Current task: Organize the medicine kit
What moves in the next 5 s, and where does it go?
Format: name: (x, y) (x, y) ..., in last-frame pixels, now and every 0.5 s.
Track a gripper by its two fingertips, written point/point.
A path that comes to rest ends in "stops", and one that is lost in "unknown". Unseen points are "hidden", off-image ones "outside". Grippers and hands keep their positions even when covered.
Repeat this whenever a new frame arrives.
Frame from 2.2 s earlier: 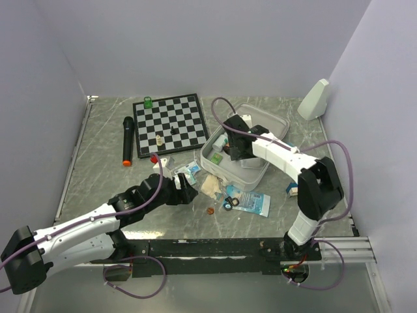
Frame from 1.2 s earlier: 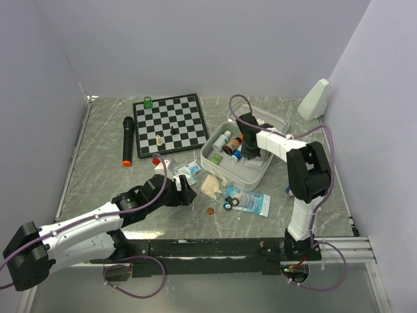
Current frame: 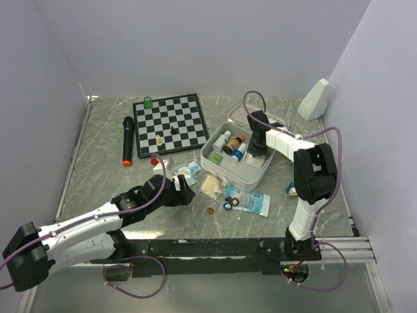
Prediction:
small black-handled scissors: (229, 200) (229, 200) (229, 200) (229, 200) (229, 200) (228, 200) (227, 202) (226, 203) (225, 203) (224, 205) (225, 207)
robot's left gripper: (177, 194)/(194, 193) (176, 194)/(194, 193) (176, 190)/(194, 188) (170, 185)/(187, 179) (166, 191)/(182, 184) (165, 193)/(181, 186) stops
robot's right gripper: (255, 155)/(255, 155) (244, 142)/(257, 147) (234, 161)/(246, 161) (229, 192)/(241, 189) (223, 193)/(232, 190) (222, 195)/(228, 192) (222, 195)/(225, 194) (224, 194)/(225, 194) (221, 200)/(227, 197) (221, 198)/(224, 197) (224, 198)/(227, 197)

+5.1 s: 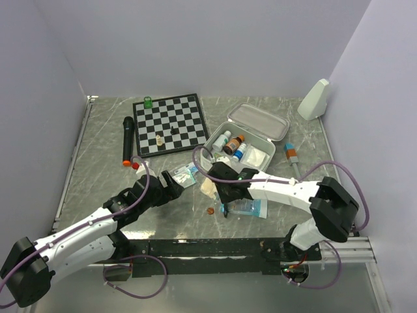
small black-handled scissors: (225, 207) (221, 210) (218, 213) (215, 215) (219, 216) (221, 213) (224, 194) (237, 158) (240, 154) (238, 162) (237, 164)
robot's right gripper: (224, 198)/(226, 197) (217, 191)/(221, 190) (215, 202)/(221, 200) (216, 202)/(221, 201) (218, 200)/(218, 200) (219, 199)/(220, 199) (221, 181)/(222, 181) (238, 132)/(239, 132) (235, 139)/(235, 139) (229, 149)/(229, 148) (227, 153)/(227, 152)

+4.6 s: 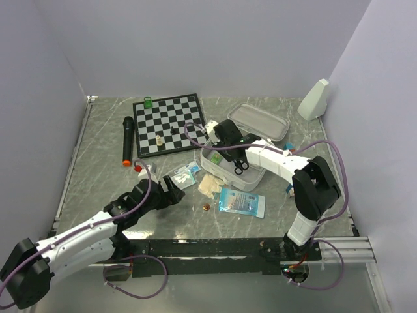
blue plastic pouch: (242, 203) (242, 203) (242, 203) (242, 203) (242, 203) (242, 203) (237, 210) (231, 217) (230, 217) (228, 216) (229, 195)
robot's right gripper: (229, 153)/(229, 152) (227, 153)/(228, 152) (227, 152)/(231, 146) (222, 139)/(236, 129) (227, 208)/(241, 198) (226, 211)/(240, 202) (227, 210)/(232, 207) (218, 214)/(220, 213) (214, 206)/(229, 200) (228, 218)/(239, 214) (235, 213)/(237, 212)

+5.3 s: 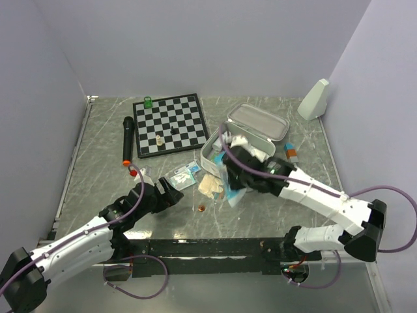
blue plastic pouch: (230, 180) (235, 148) (230, 156) (226, 165) stops
robot's left gripper: (167, 201)/(182, 194) (167, 201)/(182, 195) (166, 201)/(182, 195) (166, 200)/(182, 195) (165, 200)/(181, 194) (163, 185)/(181, 178) (170, 182)/(187, 175) (193, 202)/(209, 202) (196, 203)/(210, 205) (196, 204)/(207, 206) (200, 205)/(207, 207)
robot's right gripper: (231, 181)/(233, 180) (239, 149)/(241, 148) (234, 156)/(236, 155) (223, 167)/(234, 157) (222, 151)/(242, 142) (221, 183)/(241, 172) (228, 192)/(248, 184) (228, 193)/(248, 185) (236, 194)/(256, 187) (238, 194)/(258, 187) (241, 193)/(261, 187)

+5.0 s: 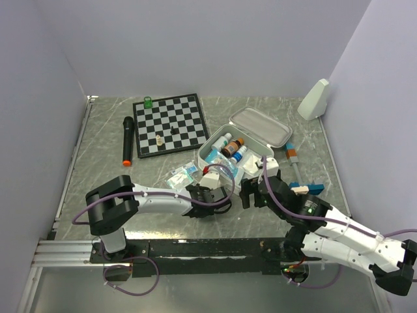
robot's left gripper: (200, 205)/(207, 206) (196, 204)/(208, 207) (199, 208)/(208, 210) (199, 208)/(209, 211) (199, 208)/(208, 210) (200, 207)/(207, 208) (201, 207)/(206, 208) (196, 204)/(202, 205) (218, 170)/(224, 171) (227, 159)/(233, 160) (246, 166)/(251, 168)
robot's right gripper: (241, 193)/(261, 187) (241, 193)/(262, 187) (241, 193)/(262, 187) (241, 193)/(262, 187) (241, 194)/(261, 187) (241, 194)/(261, 188) (241, 194)/(261, 188) (241, 192)/(261, 186) (245, 189)/(266, 183) (248, 187)/(269, 181) (249, 186)/(270, 181)

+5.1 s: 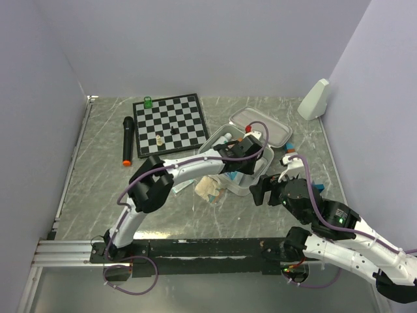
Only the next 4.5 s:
white gauze packet: (253, 163) (253, 163) (253, 163) (253, 163) (253, 163) (251, 165) (245, 171) hidden hidden hidden
blue plastic pouch: (225, 166) (225, 167) (225, 167) (225, 167) (225, 167) (224, 168) (219, 170) stops
tiny round red tin: hidden (251, 180) (251, 180) (251, 180) (251, 180) hidden hidden hidden hidden (238, 188)
bag of beige gloves: (209, 190) (209, 190) (209, 190) (209, 190) (209, 190) (208, 191) (203, 193) stops
robot's left gripper: (247, 169)/(252, 170) (244, 171)/(257, 175) (204, 143)/(220, 142) (169, 175)/(186, 171) (163, 181)/(180, 176) (165, 184)/(181, 179) (165, 187)/(181, 181) (164, 189)/(180, 183) (164, 189)/(180, 183) (160, 192)/(180, 184)
robot's right gripper: (250, 187)/(271, 181) (251, 187)/(272, 182) (244, 186)/(266, 181) (257, 171)/(277, 176) (257, 175)/(265, 178) (245, 187)/(251, 190) (229, 192)/(237, 196) (218, 198)/(227, 202) (222, 178)/(236, 177) (224, 178)/(238, 175)

